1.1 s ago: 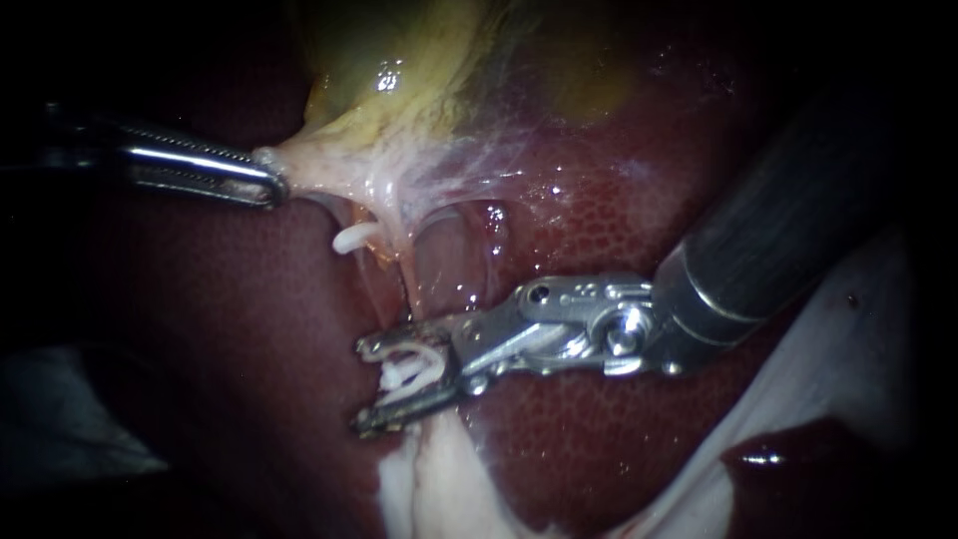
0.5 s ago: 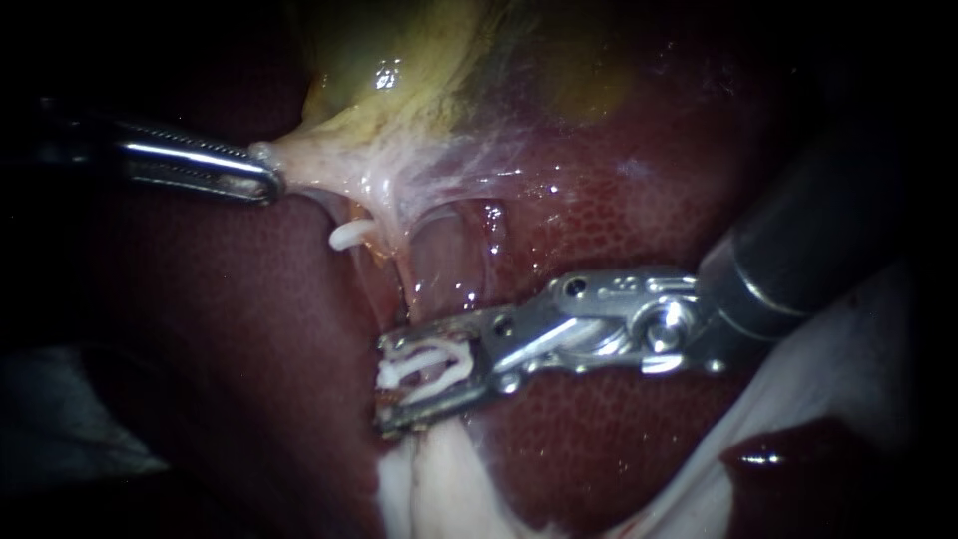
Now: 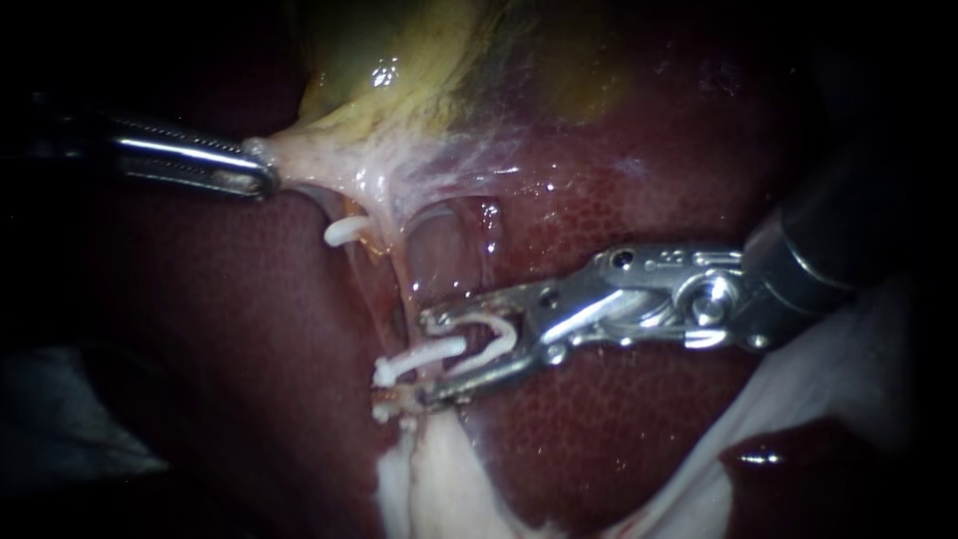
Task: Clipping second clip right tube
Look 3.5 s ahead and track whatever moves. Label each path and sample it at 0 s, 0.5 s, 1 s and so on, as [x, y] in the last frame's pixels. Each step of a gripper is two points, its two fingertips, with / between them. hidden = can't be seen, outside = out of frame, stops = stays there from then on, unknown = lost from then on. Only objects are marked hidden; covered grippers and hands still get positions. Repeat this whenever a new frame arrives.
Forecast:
white surgical clip: [474, 346] [485, 325] [469, 327] [446, 338] [421, 354] [404, 371] [399, 384] [397, 385]
left gripper: [268, 166]/[269, 189] [268, 168]/[269, 190] [277, 177]/[278, 201] [280, 182]/[281, 206] stops
right gripper: [424, 317]/[421, 398] [434, 302]/[437, 377] [419, 304]/[418, 375] [401, 316]/[394, 383] [375, 332]/[369, 397] [353, 350]/[354, 414] [344, 372]/[349, 420] [340, 388]/[344, 409]

